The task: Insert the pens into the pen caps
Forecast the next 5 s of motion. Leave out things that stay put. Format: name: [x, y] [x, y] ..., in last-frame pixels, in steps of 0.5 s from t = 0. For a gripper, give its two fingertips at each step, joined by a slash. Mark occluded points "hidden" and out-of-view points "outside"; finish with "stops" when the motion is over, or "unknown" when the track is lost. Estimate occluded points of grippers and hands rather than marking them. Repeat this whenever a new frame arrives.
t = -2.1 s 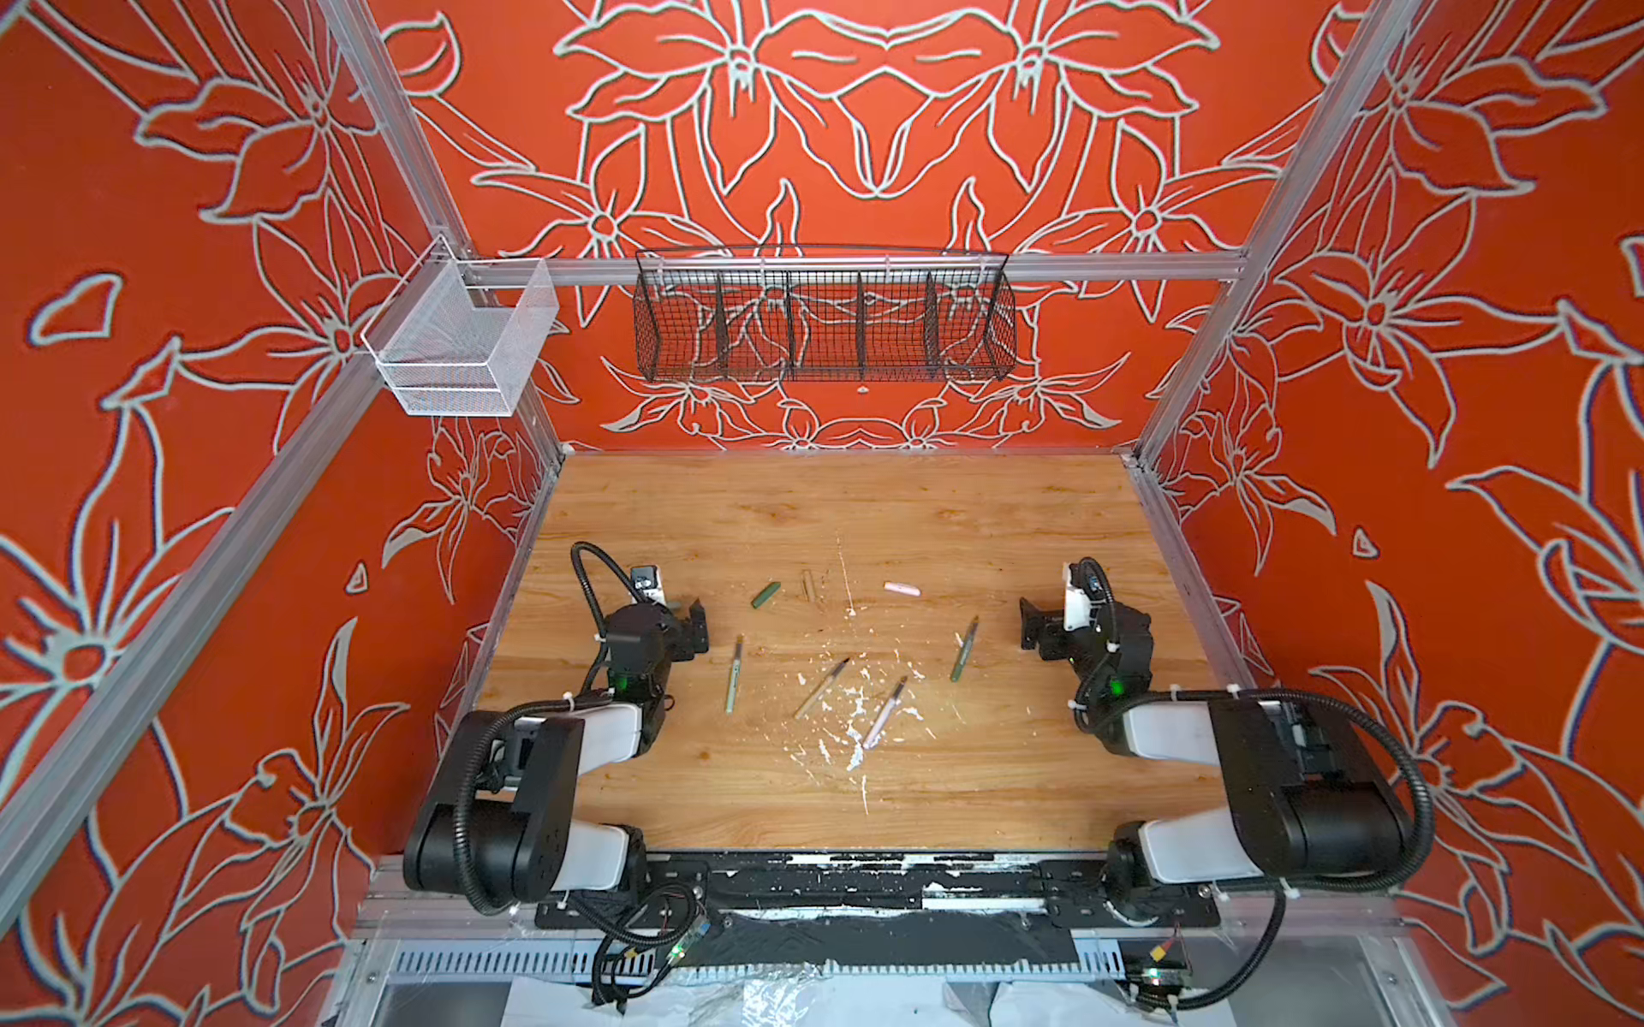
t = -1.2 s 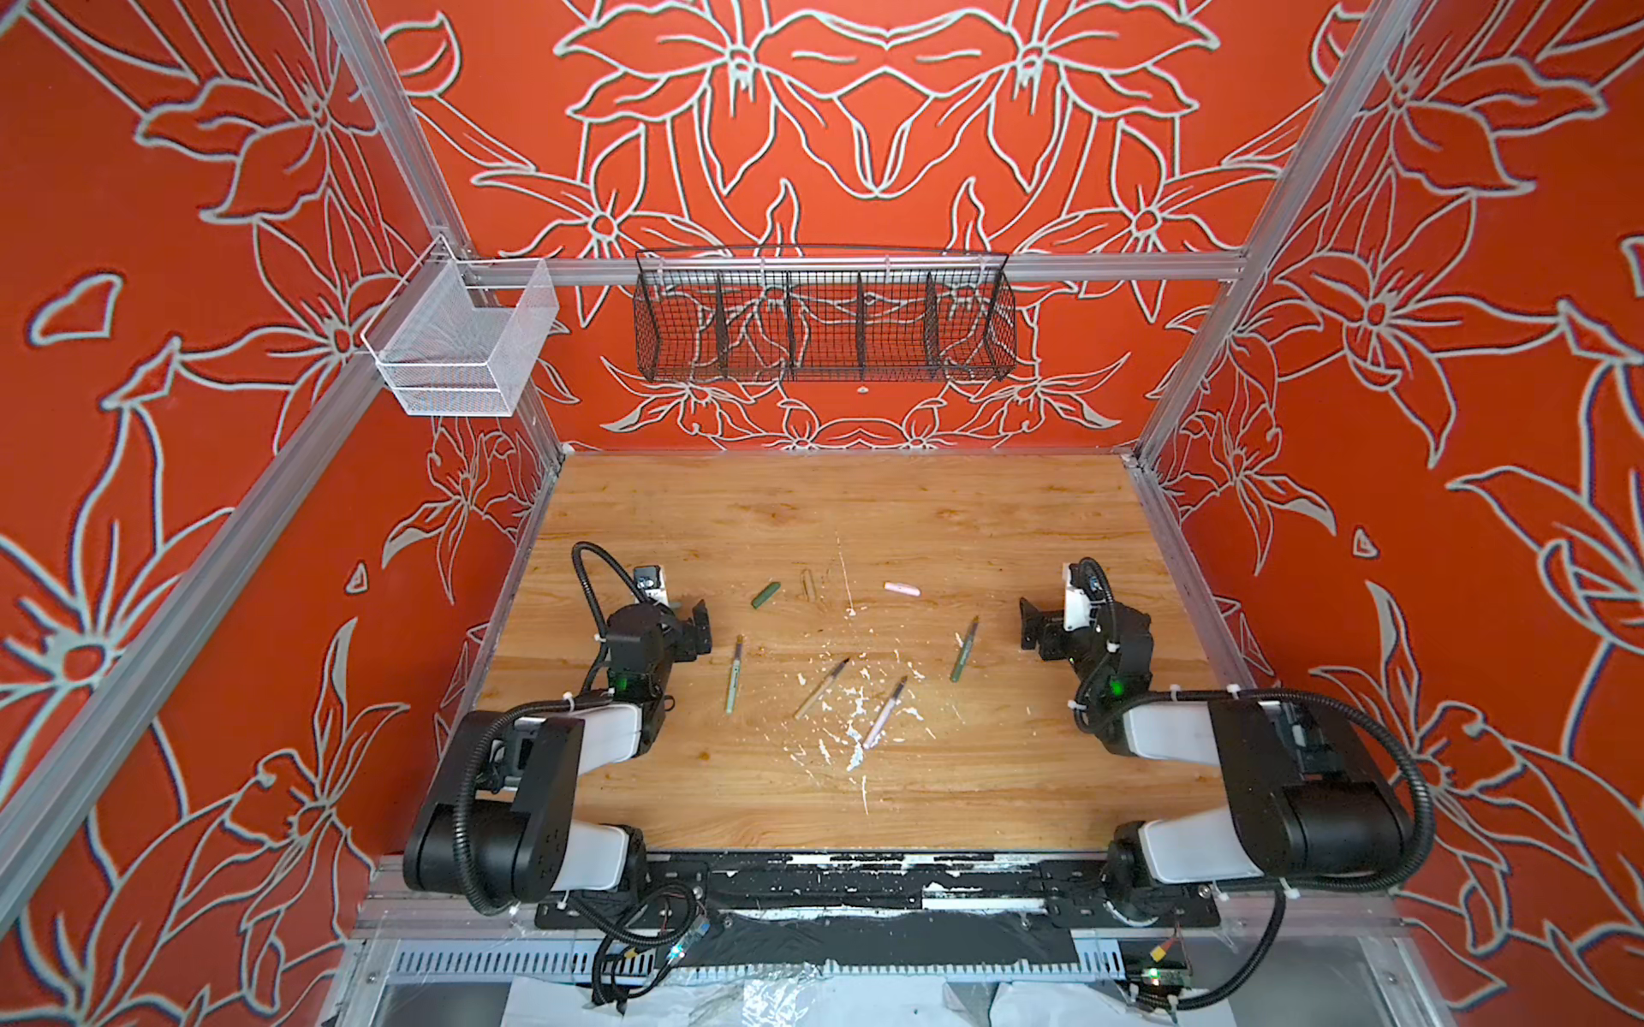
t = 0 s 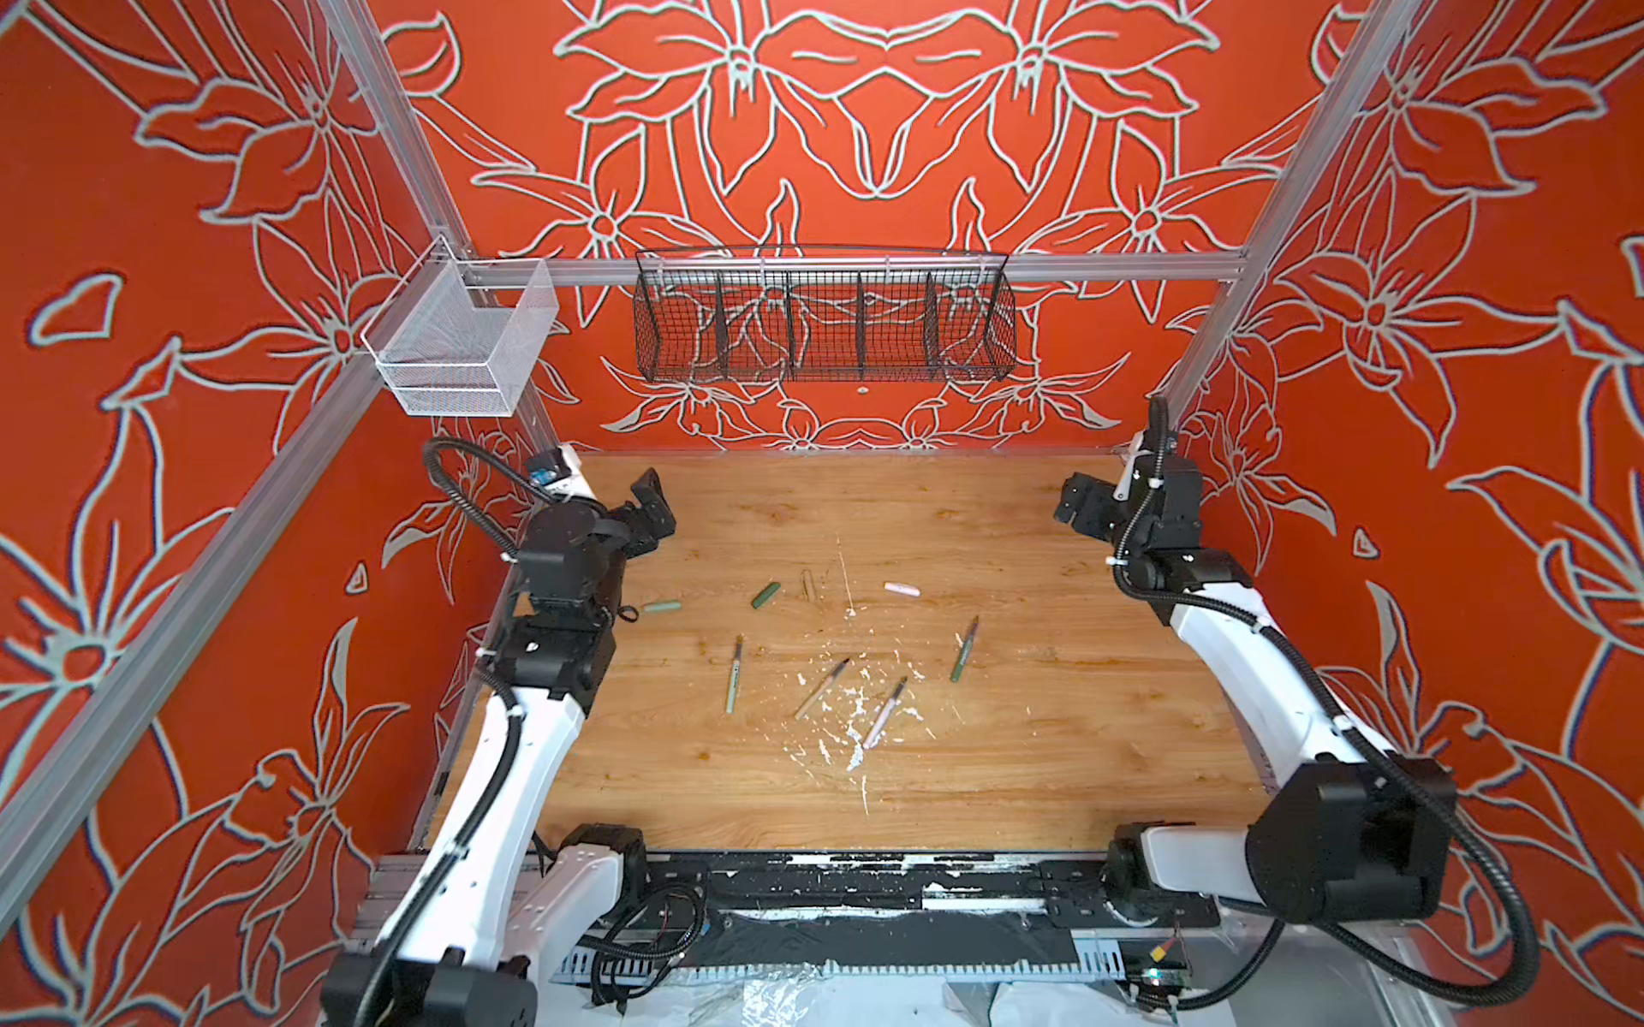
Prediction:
left gripper: [653, 470]/[632, 485] [668, 481]/[645, 488] [683, 492]/[658, 490] [699, 503]/[670, 493] stops
right gripper: [1064, 485]/[1079, 472] [968, 523]/[981, 508] [872, 561]/[884, 544] [776, 598]/[786, 580] [752, 596]/[771, 587] [749, 602]/[768, 592] [752, 606]/[768, 595] stops

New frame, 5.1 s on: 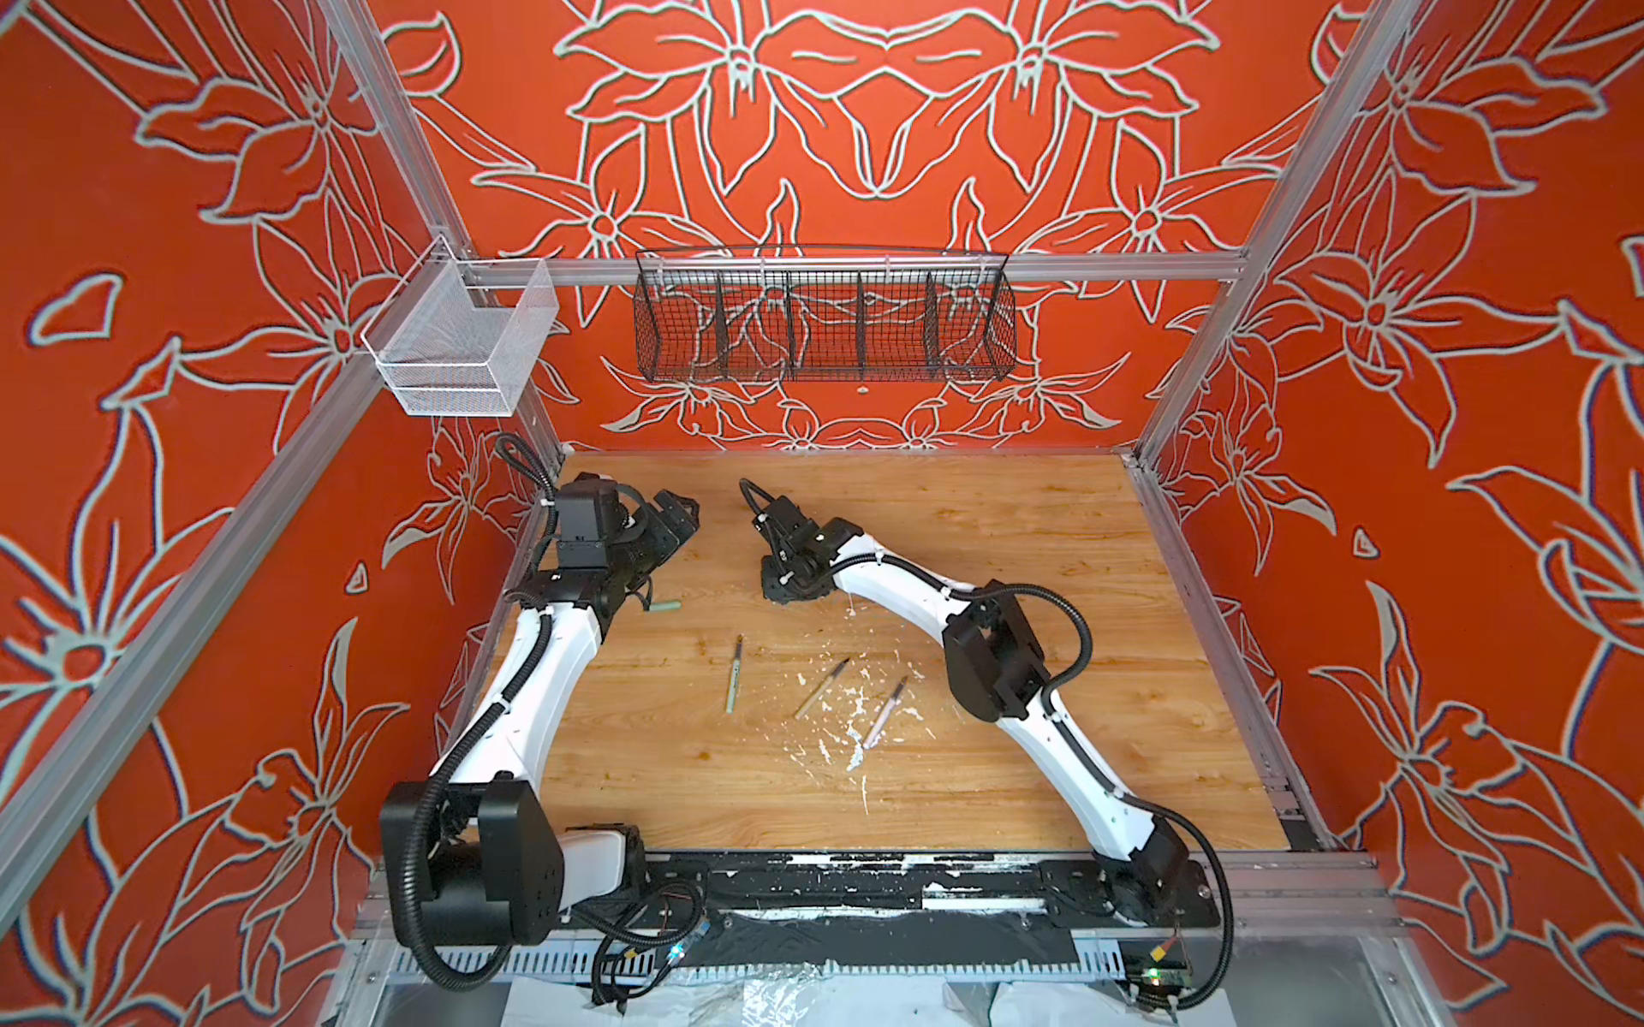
dark green pen: hidden hidden hidden [963, 650] [963, 650] [963, 650] [963, 650] [963, 650] [963, 650] [964, 630] [932, 605]
left gripper: [696, 503]/[665, 490] [696, 503]/[665, 490] [696, 503]/[665, 490] [701, 503]/[668, 490] [787, 534]/[752, 517] [846, 558]/[811, 536] [850, 560]/[817, 539] [848, 562]/[819, 538] [845, 565]/[822, 537] [860, 578]/[833, 551] [890, 598]/[866, 576]
right gripper: [765, 598]/[776, 598] [763, 598]/[773, 598] [763, 601]/[773, 601] [785, 599]/[795, 599] [868, 631]/[878, 631] [911, 649]/[921, 649] [911, 646]/[924, 646] [929, 645]/[950, 647] [948, 642]/[976, 647] [953, 624]/[967, 625] [927, 600]/[933, 594]

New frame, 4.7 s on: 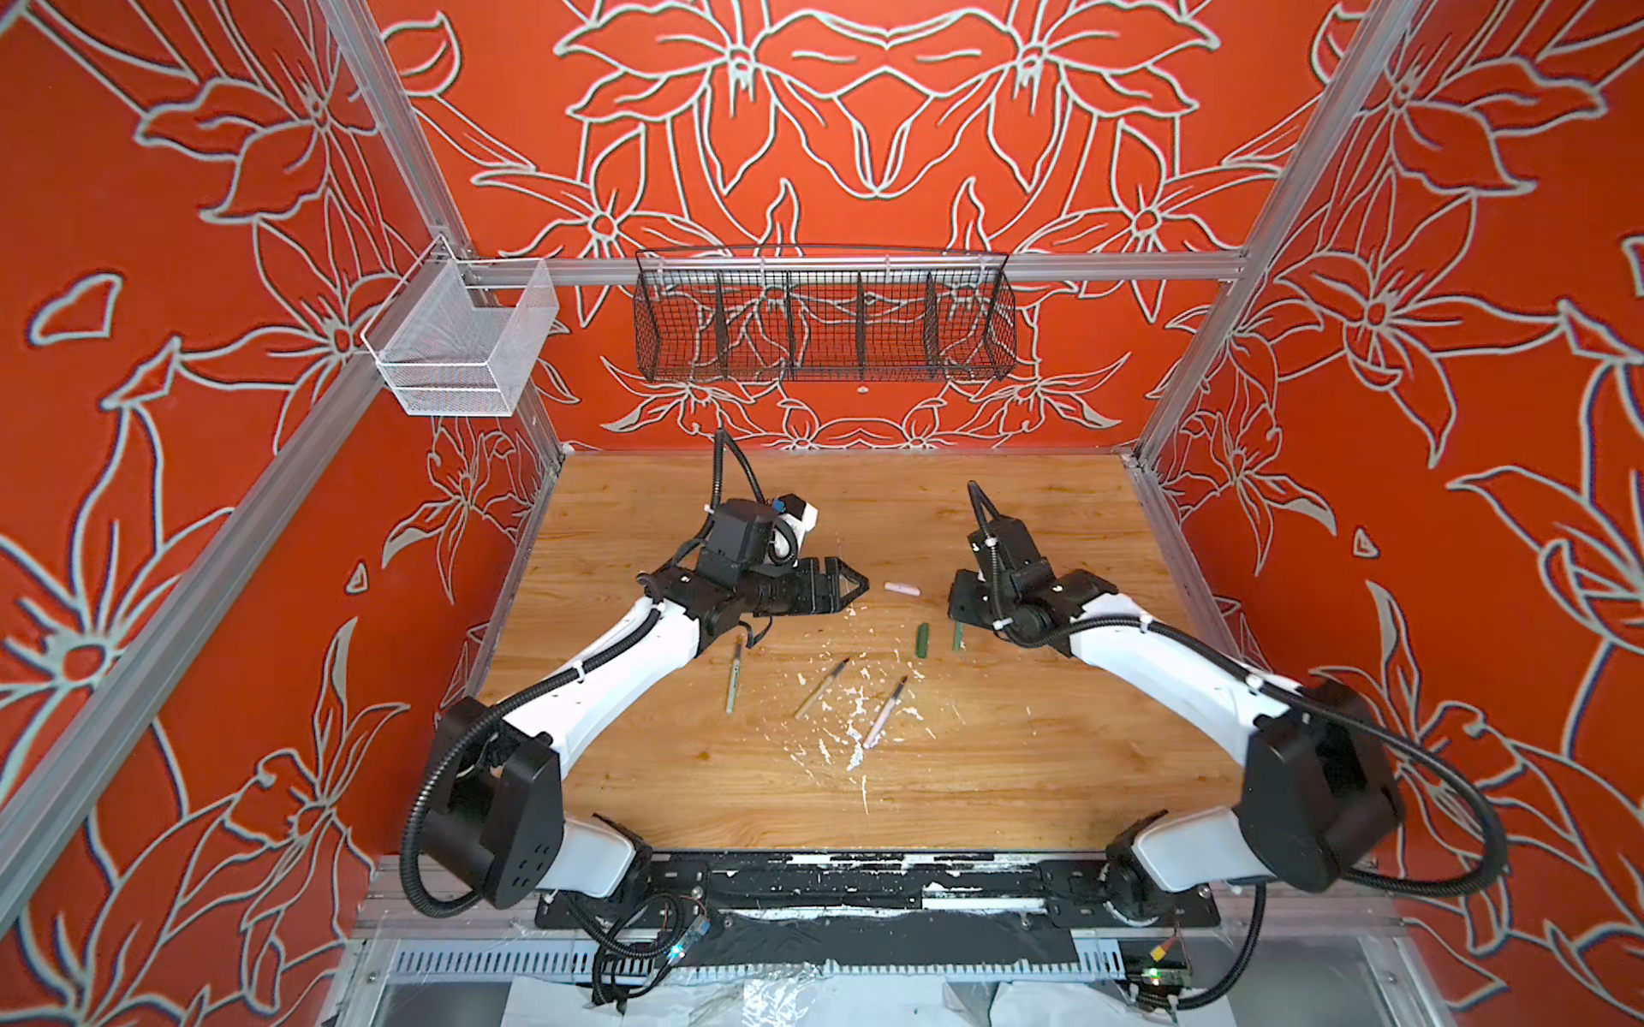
dark green pen: [961, 619] [907, 593] [902, 570] [888, 570] [875, 570] [866, 569] stops
left gripper: [868, 585]/[840, 560] [909, 608]/[889, 591] [912, 608]/[891, 593] [902, 603]/[883, 589] [892, 598]/[875, 585] [884, 595]/[869, 583] stops
right gripper: [953, 614]/[963, 614] [904, 588]/[907, 578] [899, 570]/[902, 560] [890, 575]/[892, 563] [881, 580]/[883, 566] [885, 597]/[891, 584] [905, 627]/[916, 620] [919, 649]/[934, 646] [917, 643]/[931, 643] [918, 638]/[928, 638] [921, 629]/[931, 628]

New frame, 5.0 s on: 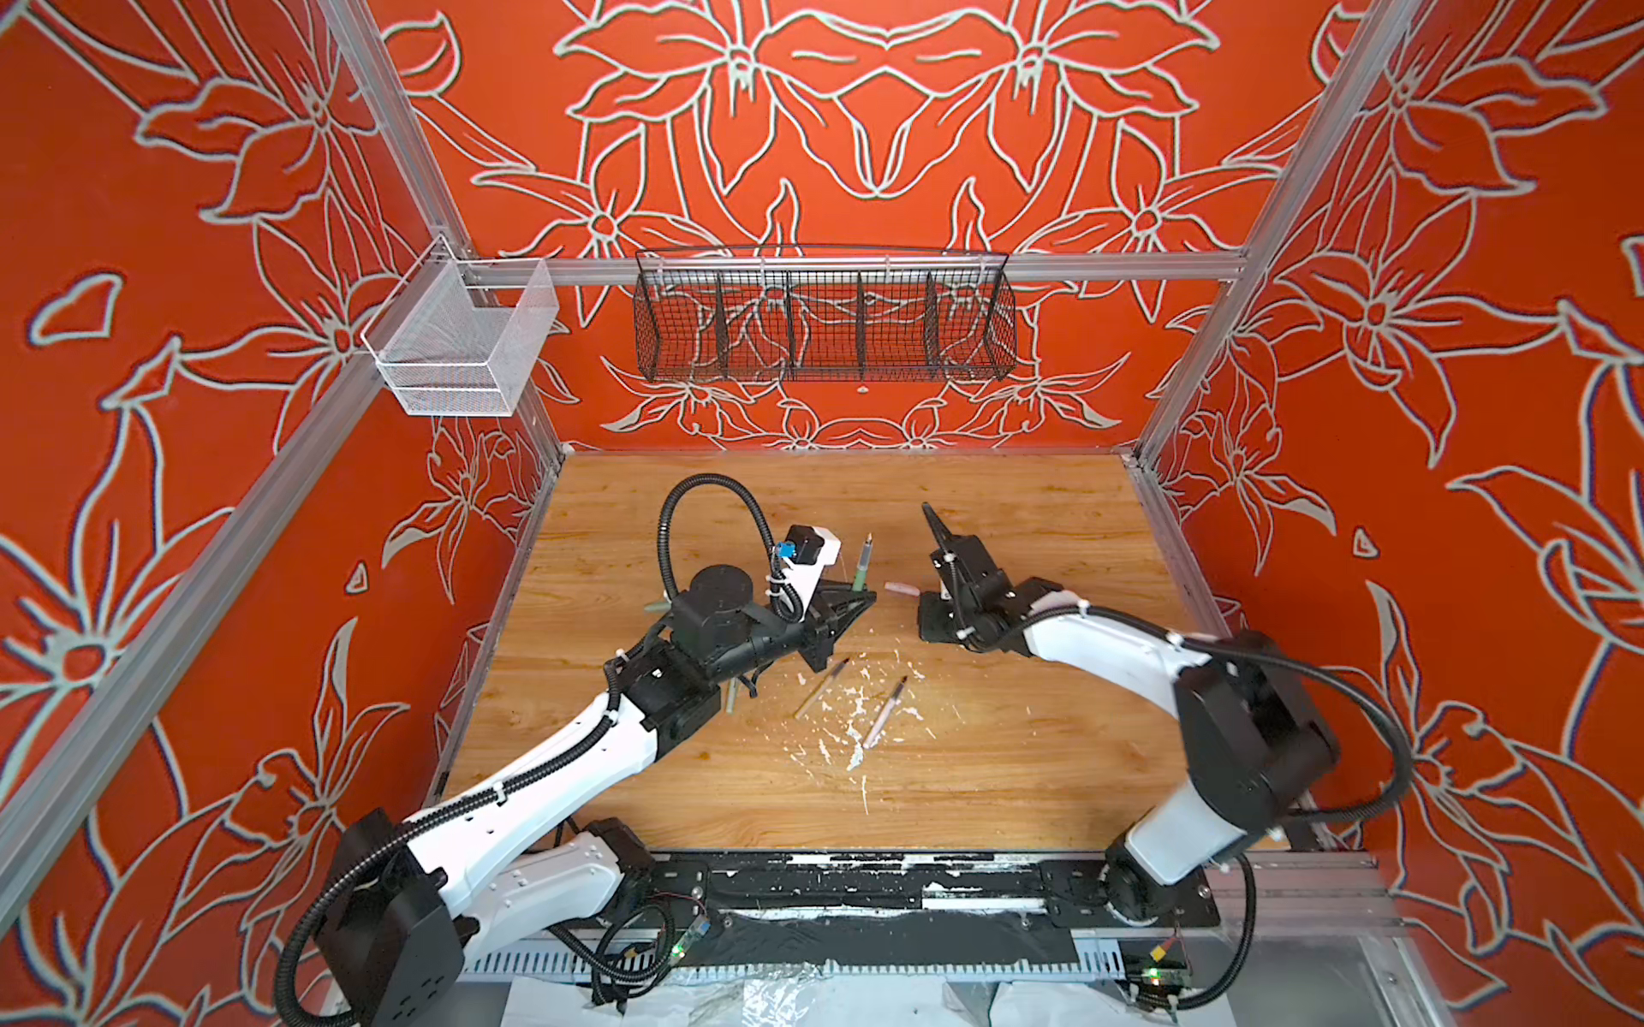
dark green pen cap: hidden [907, 544] [902, 498] [876, 501] [872, 509] [871, 520] stops
right gripper: [922, 634]/[932, 634] [899, 549]/[909, 539] [891, 503]/[904, 493] [866, 506]/[879, 496] [864, 515]/[877, 504] [863, 523]/[876, 514] [861, 533]/[874, 525] [860, 549]/[879, 531] [905, 526]/[926, 511] [891, 519]/[908, 508] [867, 520]/[880, 511]

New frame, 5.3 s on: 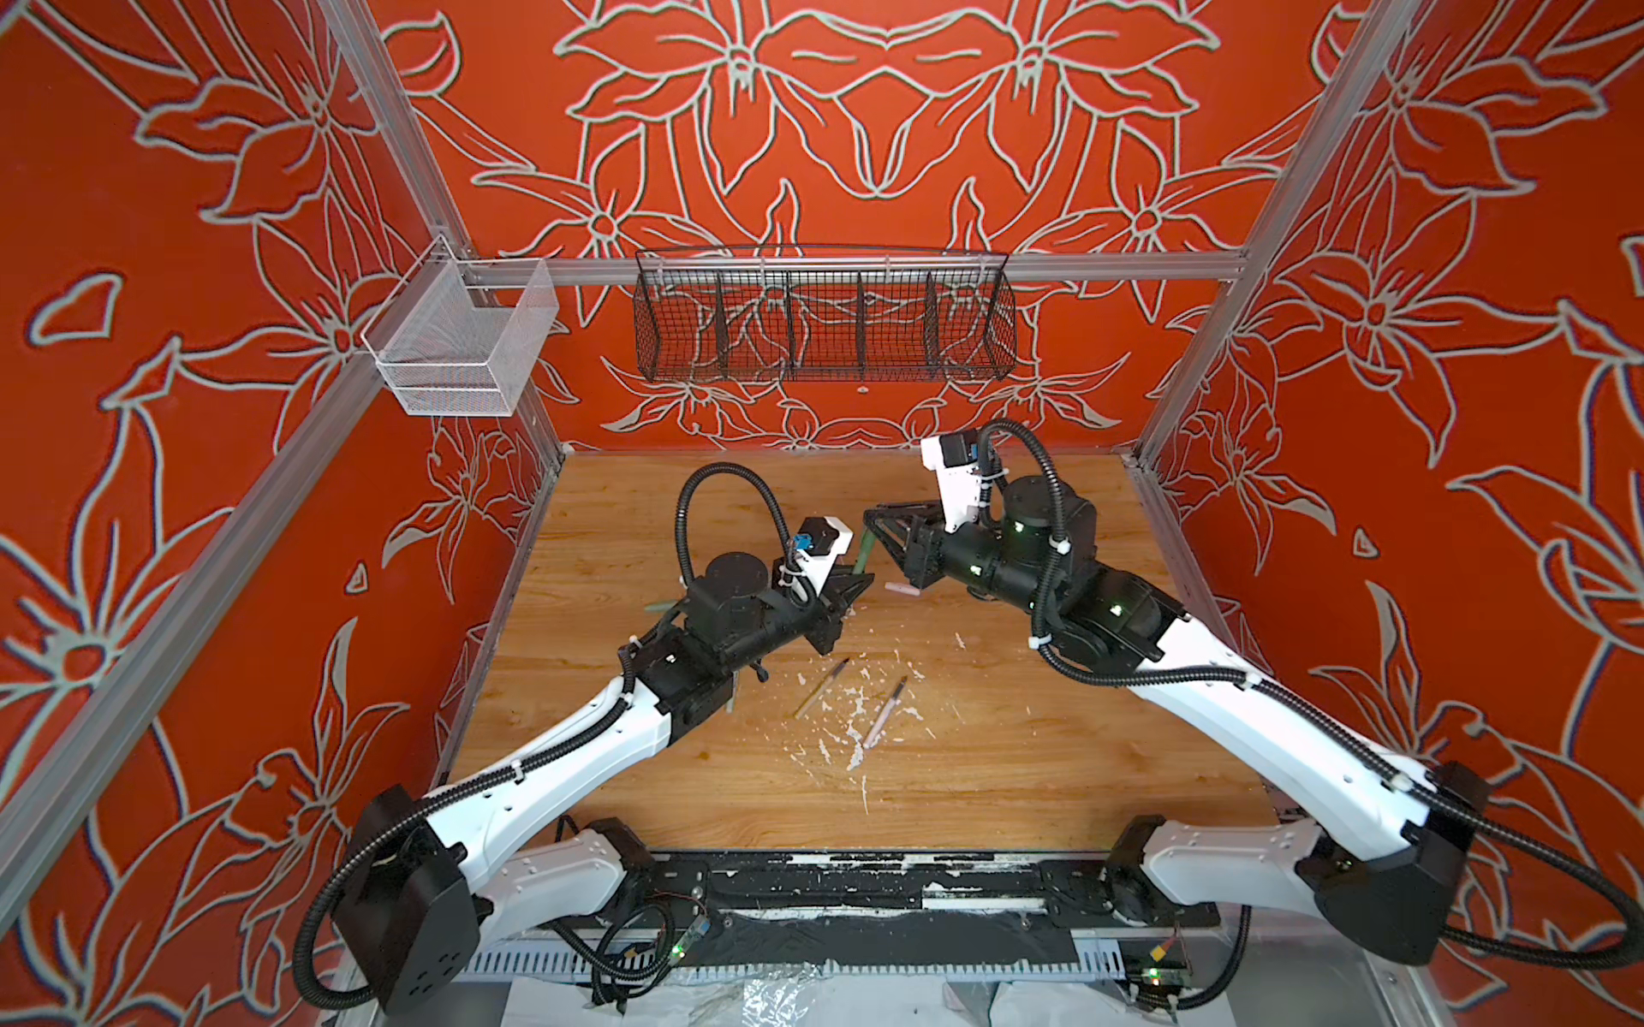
dark green pen cap: [871, 531] [868, 528] [872, 518] [880, 517] [884, 519] [858, 503] [850, 498] [851, 495] [853, 490] hidden hidden
dark green pen: [860, 560] [858, 557] [861, 547] [867, 546] [871, 549] [853, 539] [850, 536] [850, 533] [861, 535] [915, 564] [970, 594]
left gripper: [873, 578]/[858, 573] [871, 575]/[855, 567] [874, 565]/[857, 559] [881, 563]/[863, 558] [886, 565]/[868, 560] [871, 560]/[855, 555] [868, 557]/[852, 552] [867, 559]/[849, 550] [868, 563]/[841, 543] [854, 553]/[835, 538] [840, 543]/[829, 533]
right gripper: [863, 519]/[876, 511] [860, 515]/[873, 507] [866, 505]/[877, 497] [875, 504]/[885, 496] [879, 506]/[889, 498] [899, 534]/[922, 516] [854, 539]/[876, 520] [839, 539]/[855, 526] [849, 541]/[864, 531] [907, 561]/[920, 556] [966, 582]/[977, 581]

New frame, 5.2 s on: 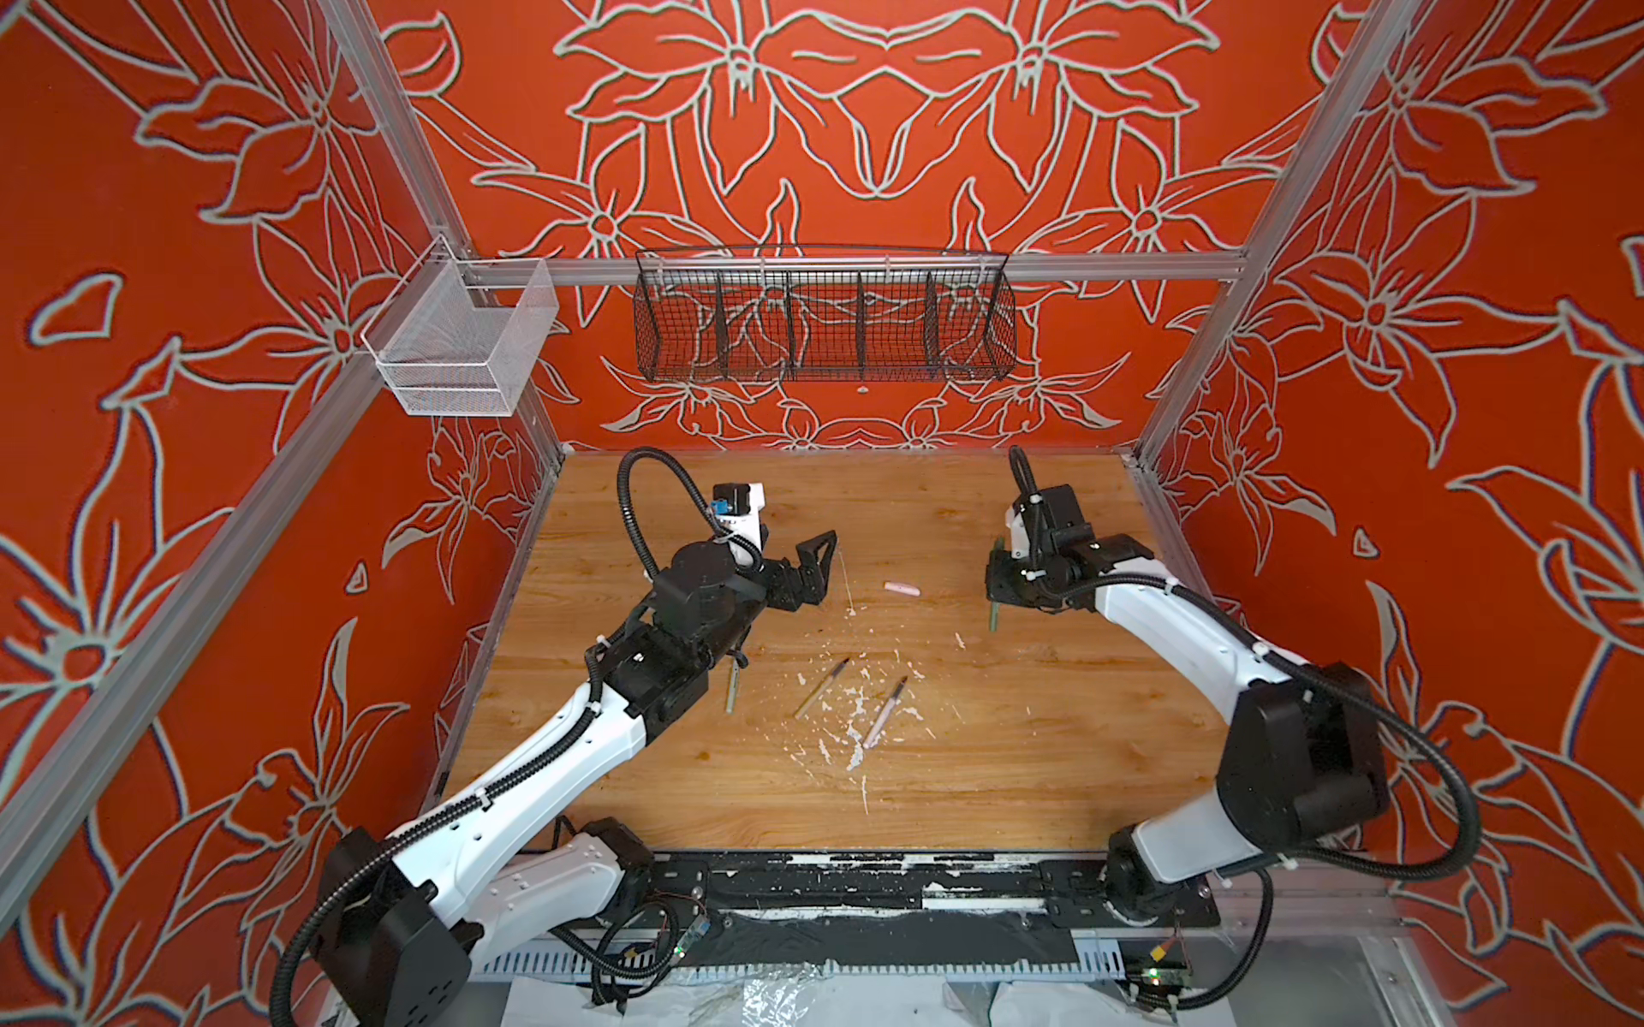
pink pen: [884, 714] [884, 714] [884, 714] [884, 714] [884, 714] [884, 714] [888, 713] [893, 712] [898, 711] [924, 663] [956, 603]
left gripper: [835, 539]/[827, 531] [833, 543]/[825, 536] [834, 540]/[827, 533] [835, 539]/[827, 531] [825, 533]/[819, 527] [812, 527]/[805, 520] [808, 526]/[801, 519] [806, 526]/[800, 519] [804, 526]/[799, 519] [823, 540]/[818, 532] [848, 557]/[843, 549]
right gripper: [989, 591]/[999, 591] [981, 603]/[993, 603] [977, 608]/[994, 608] [976, 600]/[996, 602] [935, 645]/[953, 648] [890, 690]/[912, 695] [883, 698]/[904, 702] [886, 697]/[904, 700] [888, 696]/[904, 699] [915, 658]/[929, 660] [948, 611]/[961, 611]

